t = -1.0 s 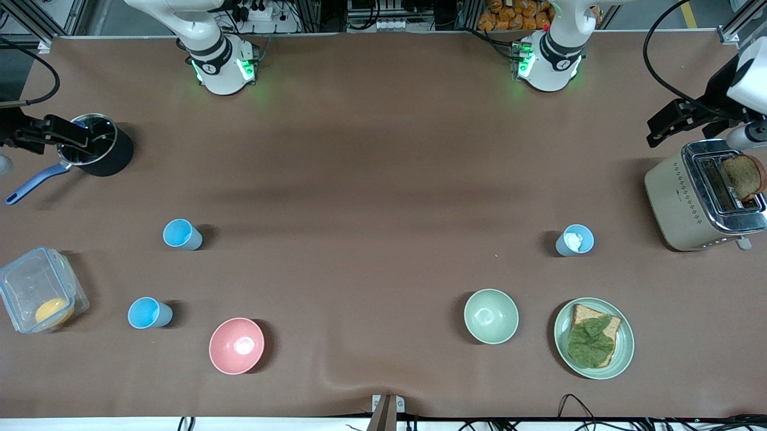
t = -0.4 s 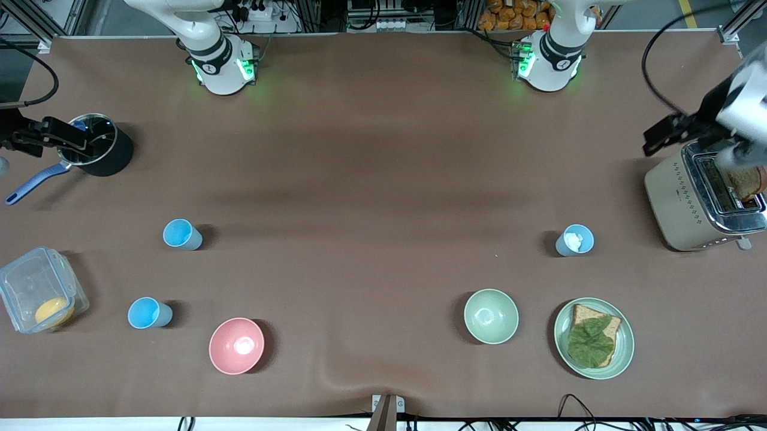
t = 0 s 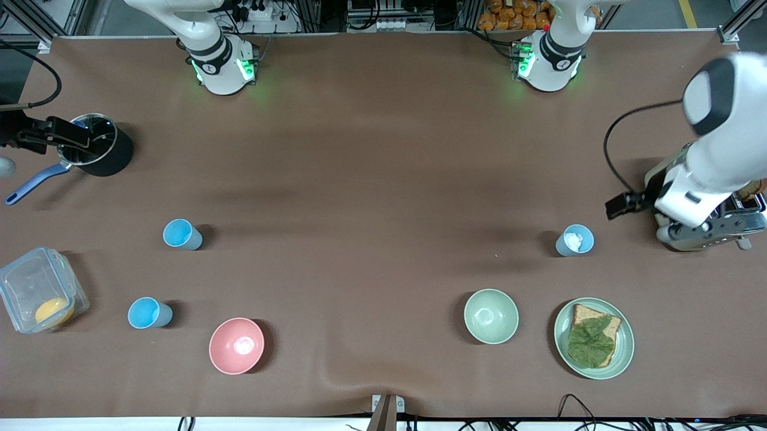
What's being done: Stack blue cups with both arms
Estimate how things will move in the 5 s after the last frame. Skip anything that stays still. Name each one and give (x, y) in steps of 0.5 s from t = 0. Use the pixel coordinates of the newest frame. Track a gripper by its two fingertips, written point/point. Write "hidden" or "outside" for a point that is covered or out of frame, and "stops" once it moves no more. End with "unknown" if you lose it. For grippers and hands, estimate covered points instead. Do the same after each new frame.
blue cup with white contents: (574, 241) (574, 241) (574, 241) (574, 241) (557, 248) (476, 250) (396, 232) (373, 218) stops
empty blue cup: (182, 235) (182, 235) (182, 235) (182, 235) (182, 235) (182, 234) (188, 226) (210, 215) (243, 211) (298, 205) (350, 203)
robot's left gripper: (611, 216)/(651, 210) (589, 235)/(622, 229) (581, 239)/(610, 232) (582, 239)/(595, 236) (572, 248)/(573, 248) (484, 248)/(485, 248) (403, 228)/(404, 228) (381, 215)/(386, 213) (376, 221)/(404, 211) (540, 217)/(583, 204) (622, 182)/(670, 174)
robot's right gripper: (49, 150)/(95, 149) (74, 168)/(117, 167) (123, 207)/(159, 207) (141, 227)/(174, 226) (150, 236)/(181, 234) (167, 235)/(178, 234) (175, 228)/(177, 227) (196, 216)/(198, 216) (229, 211)/(230, 211) (288, 204)/(290, 204) (345, 201)/(346, 201)

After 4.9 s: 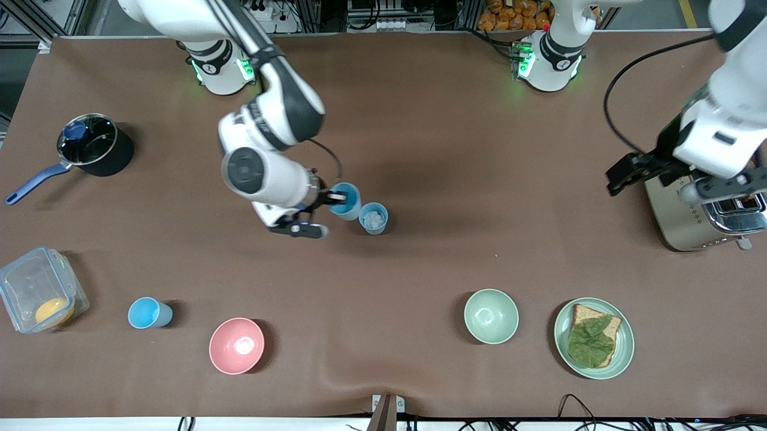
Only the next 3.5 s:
empty blue cup: (345, 201) (368, 207) (371, 208) (373, 210) stops
robot's left gripper: (613, 191)/(660, 182) (635, 165)/(685, 158) (638, 166)/(688, 159) (632, 170)/(681, 163) stops
robot's right gripper: (335, 200)/(336, 200) (354, 206)/(355, 206) (356, 206)/(358, 206) (357, 206)/(360, 206) (339, 207)/(367, 210) (267, 215)/(303, 215) (184, 226)/(220, 221) (137, 216)/(174, 211)

